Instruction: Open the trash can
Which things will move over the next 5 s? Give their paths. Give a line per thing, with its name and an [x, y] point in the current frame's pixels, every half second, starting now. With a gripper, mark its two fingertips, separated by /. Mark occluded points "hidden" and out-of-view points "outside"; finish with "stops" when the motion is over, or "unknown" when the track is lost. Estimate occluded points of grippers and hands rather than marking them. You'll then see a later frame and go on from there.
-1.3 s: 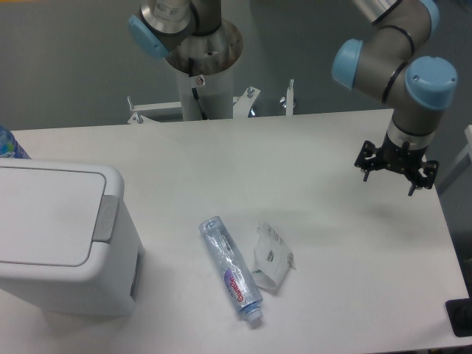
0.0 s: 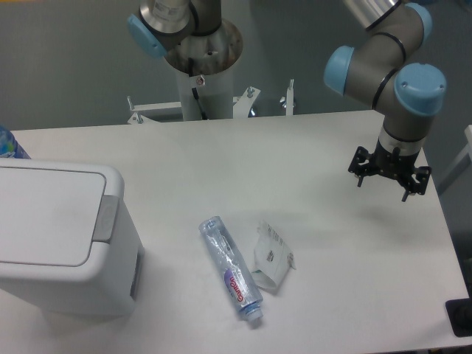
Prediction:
gripper: [401, 196]/[360, 182] [402, 195]/[362, 182] [408, 194]/[367, 182] [413, 199]/[364, 195] [351, 200]/[300, 198] [279, 218]/[224, 217] [206, 228]/[148, 224] [173, 222]/[113, 217] [175, 226]/[117, 221] stops

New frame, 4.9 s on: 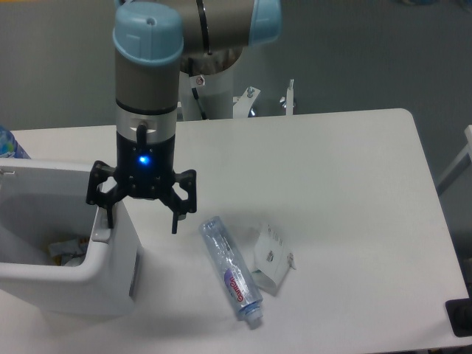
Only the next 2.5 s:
gripper: [173, 228]/[116, 223] [251, 213]/[190, 216] [379, 196]/[328, 199] [433, 183]/[386, 184] [415, 203]/[371, 193] [405, 212]/[363, 200]

